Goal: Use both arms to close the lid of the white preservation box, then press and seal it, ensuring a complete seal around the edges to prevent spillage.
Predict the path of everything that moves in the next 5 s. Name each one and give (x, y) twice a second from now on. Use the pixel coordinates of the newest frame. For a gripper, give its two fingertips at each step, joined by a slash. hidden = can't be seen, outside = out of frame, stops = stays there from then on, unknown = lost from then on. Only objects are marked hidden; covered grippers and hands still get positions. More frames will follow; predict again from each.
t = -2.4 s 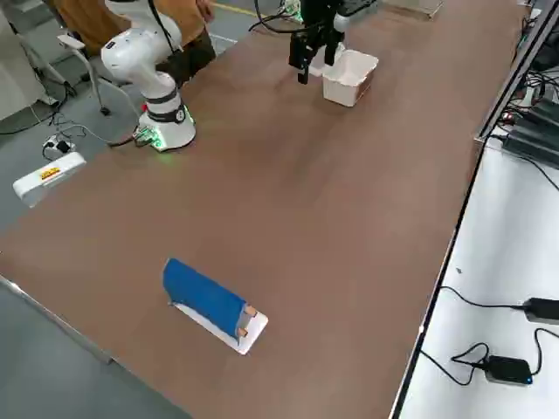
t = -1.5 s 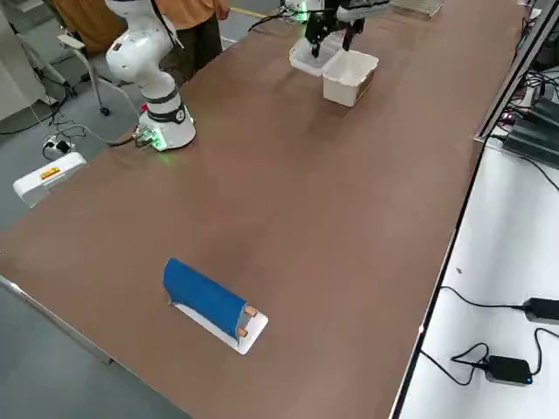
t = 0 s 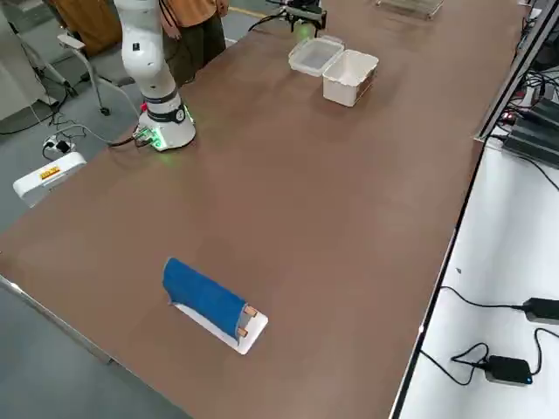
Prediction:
translucent white box lid: (316, 55) (316, 55) (316, 55) (317, 54) (317, 52) (318, 51) (321, 46) (324, 42) (330, 42) (337, 44) (344, 47)
black robot gripper: (292, 32)/(315, 37) (293, 41)/(310, 45) (295, 48)/(306, 51) (297, 45)/(305, 48) (299, 43)/(304, 45) (302, 39)/(305, 41) (308, 31)/(311, 32) (314, 22)/(318, 23) (326, 23)/(332, 24) (340, 26)/(348, 29) (350, 33)/(359, 36)

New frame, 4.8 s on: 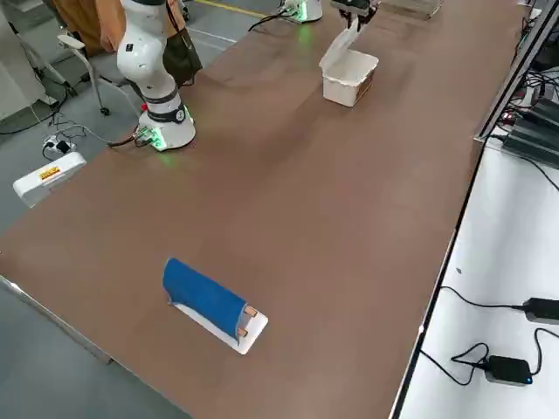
translucent white box lid: (341, 44) (347, 52) (352, 59) (353, 62) stops
black robot gripper: (348, 28)/(358, 31) (353, 40)/(359, 42) (357, 52)/(360, 53) (358, 56)/(361, 57) (359, 58)/(361, 59) stops

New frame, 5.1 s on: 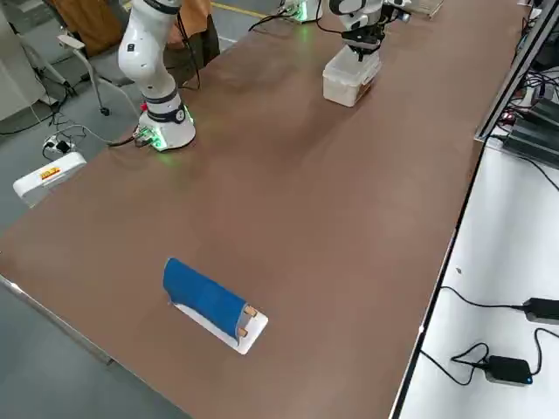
black robot gripper: (359, 61)/(362, 62) (359, 61)/(362, 62) (359, 61)/(362, 62) (359, 61)/(362, 62) (359, 61)/(362, 62) (359, 61)/(362, 62) (359, 61)/(362, 62) (359, 61)/(362, 62) (357, 63)/(360, 64) (354, 67)/(357, 68) (351, 70)/(354, 71)

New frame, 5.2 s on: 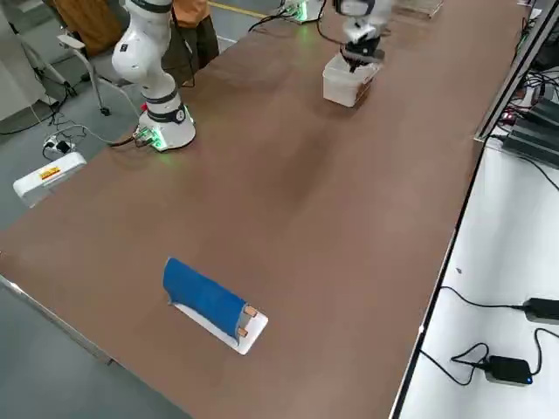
black robot gripper: (350, 72)/(353, 72) (345, 76)/(348, 77) (340, 81)/(343, 82) (339, 82)/(343, 83) (340, 82)/(343, 83) (339, 82)/(342, 83) (338, 82)/(342, 83) (339, 81)/(343, 82) (341, 80)/(345, 81) (359, 74)/(362, 74) (382, 67)/(384, 65)

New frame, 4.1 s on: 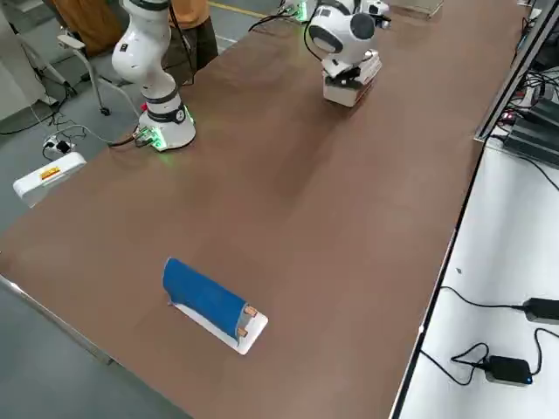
black robot gripper: (341, 79)/(345, 80) (364, 73)/(367, 72) (381, 68)/(383, 66) (375, 72)/(377, 70) (371, 75)/(373, 72) (369, 76)/(372, 73) stops

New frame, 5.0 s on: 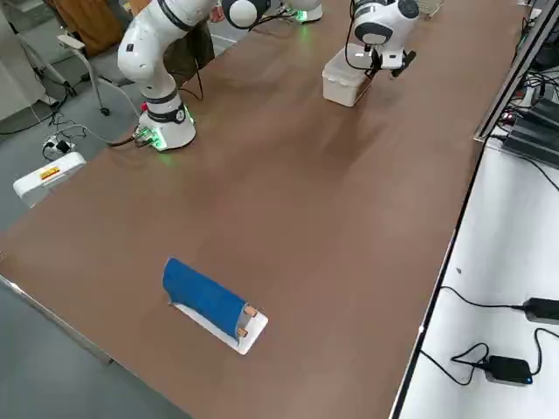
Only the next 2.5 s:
black robot gripper: (365, 76)/(368, 73) (377, 71)/(380, 69) (390, 66)/(392, 64) (379, 65)/(385, 59) (351, 68)/(364, 55) (324, 70)/(344, 51)

